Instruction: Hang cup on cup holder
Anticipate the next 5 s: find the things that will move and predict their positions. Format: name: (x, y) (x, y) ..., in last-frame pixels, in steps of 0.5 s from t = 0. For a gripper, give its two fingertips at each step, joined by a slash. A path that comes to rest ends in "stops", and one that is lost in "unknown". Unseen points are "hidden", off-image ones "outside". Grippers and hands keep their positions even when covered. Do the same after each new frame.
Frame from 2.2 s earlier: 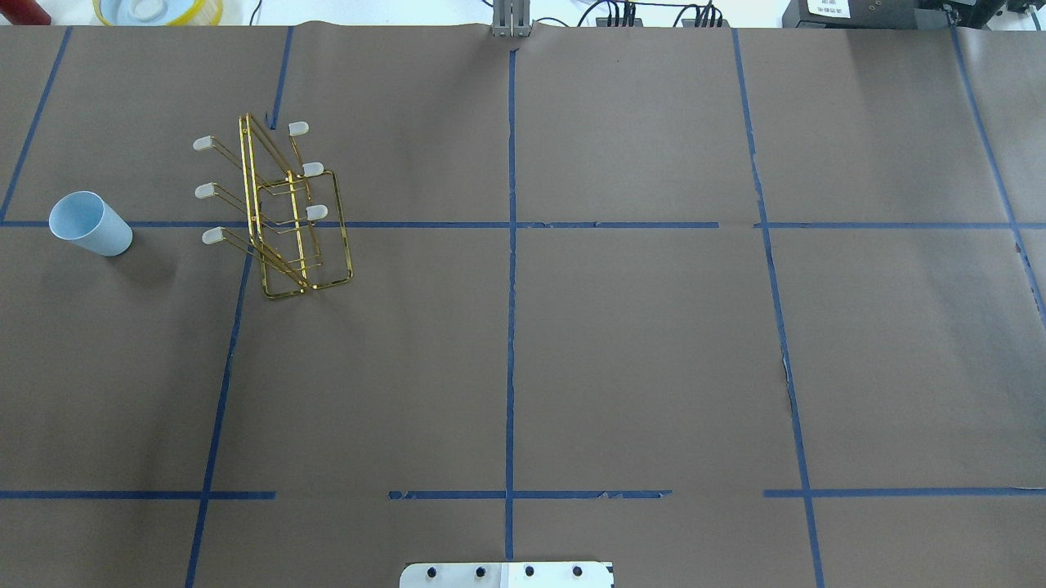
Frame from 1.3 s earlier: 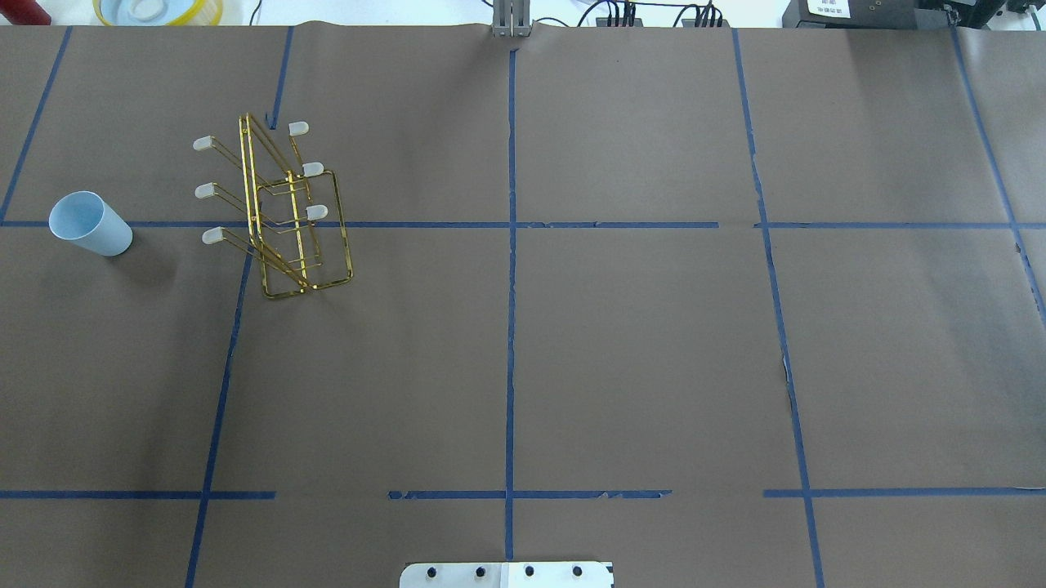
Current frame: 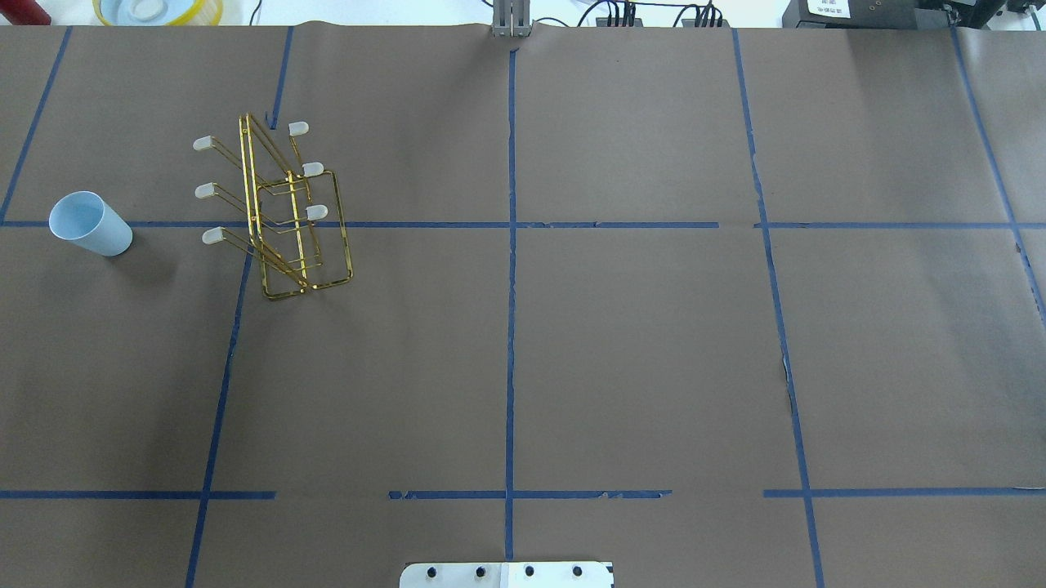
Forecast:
robot's left gripper: outside outside outside outside/(28, 155) (16, 172)/(81, 166) (18, 196)/(82, 191) (12, 215)/(79, 211) (34, 224)/(99, 221) (46, 227)/(110, 224) (68, 225)/(129, 222) (74, 228)/(134, 226)

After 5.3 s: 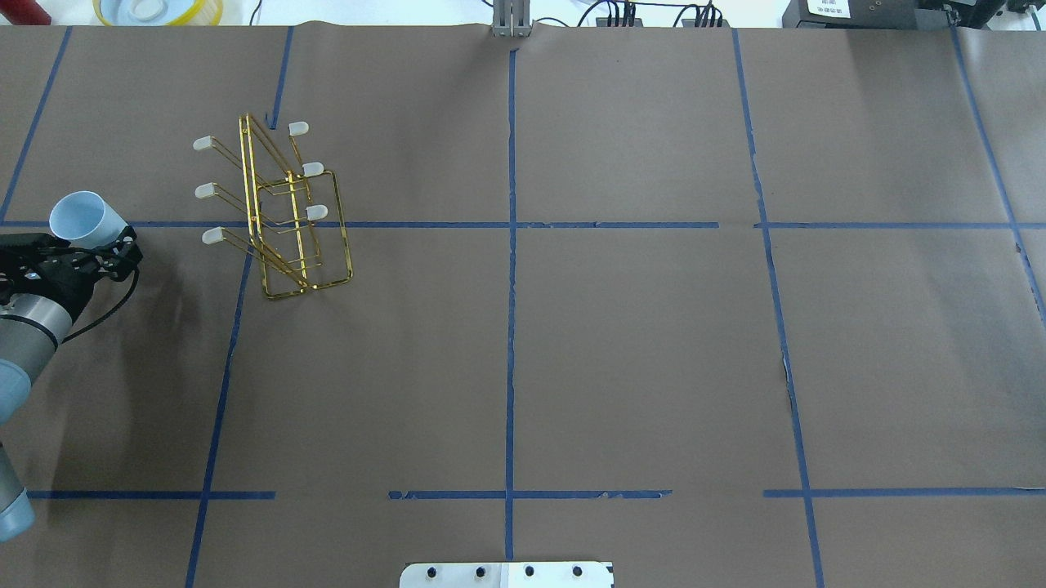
light blue cup: (90, 224) (90, 224) (90, 224) (89, 220) (88, 213) (88, 211) (87, 201) (62, 178) (33, 171) (28, 168) (29, 159)
robot's left gripper: (72, 233)/(132, 231) (72, 241)/(132, 239) (84, 239)/(141, 237) (79, 224)/(137, 221) (79, 220)/(136, 216) (85, 220)/(137, 217) (95, 209)/(135, 207) (73, 188)/(115, 186) (39, 176)/(87, 183) (26, 165)/(81, 186) (13, 140)/(68, 176)

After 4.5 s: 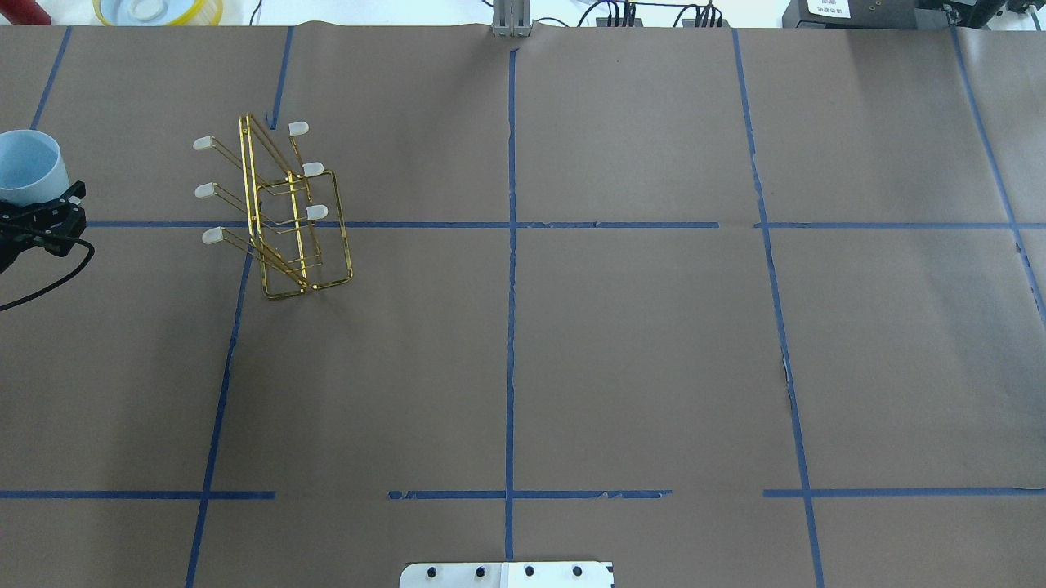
light blue cup: (28, 168) (29, 159) (31, 153) (28, 162) (20, 165) (31, 185) (86, 210) (128, 221) (152, 225) (163, 227) (171, 229)
robot's left gripper: (27, 166)/(81, 186) (15, 141)/(70, 177) outside/(42, 158) outside/(23, 159) outside (6, 131)/outside (75, 164)/(55, 186) (129, 182)/(106, 201) (146, 186)/(122, 204) (159, 189)/(135, 206) (163, 190)/(138, 207)

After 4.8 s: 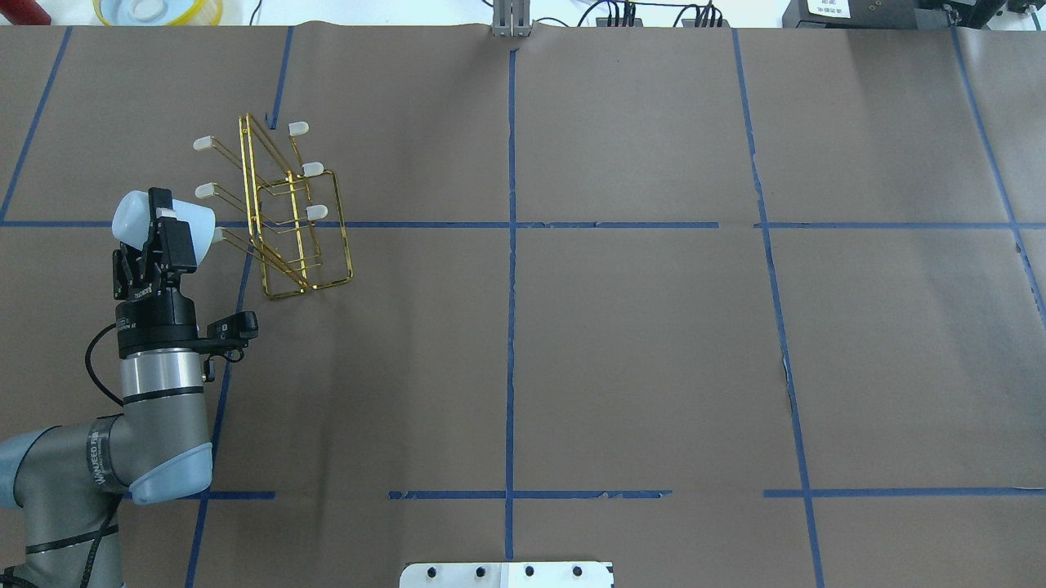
light blue cup: (165, 229) (177, 230) (190, 231) (198, 233) (203, 235) (225, 257) stops
robot's left gripper: (160, 190)/(135, 206) (169, 191)/(144, 208) (186, 196)/(160, 211) (196, 198)/(169, 213) (201, 199)/(174, 214) (207, 201)/(172, 222) (180, 189)/(152, 213) (92, 183)/(87, 211) (7, 182)/(48, 213) outside/(65, 223) (2, 185)/(95, 225)

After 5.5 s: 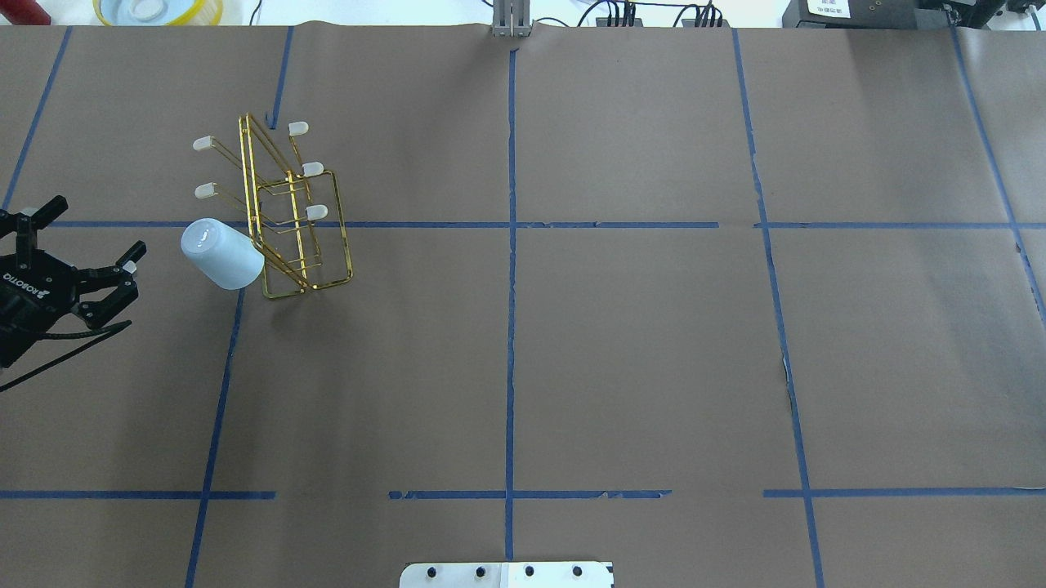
robot's left gripper: (70, 201)/(142, 243) (63, 200)/(121, 245) (23, 210)/(73, 254) outside/(16, 242) outside outside outside outside outside stops

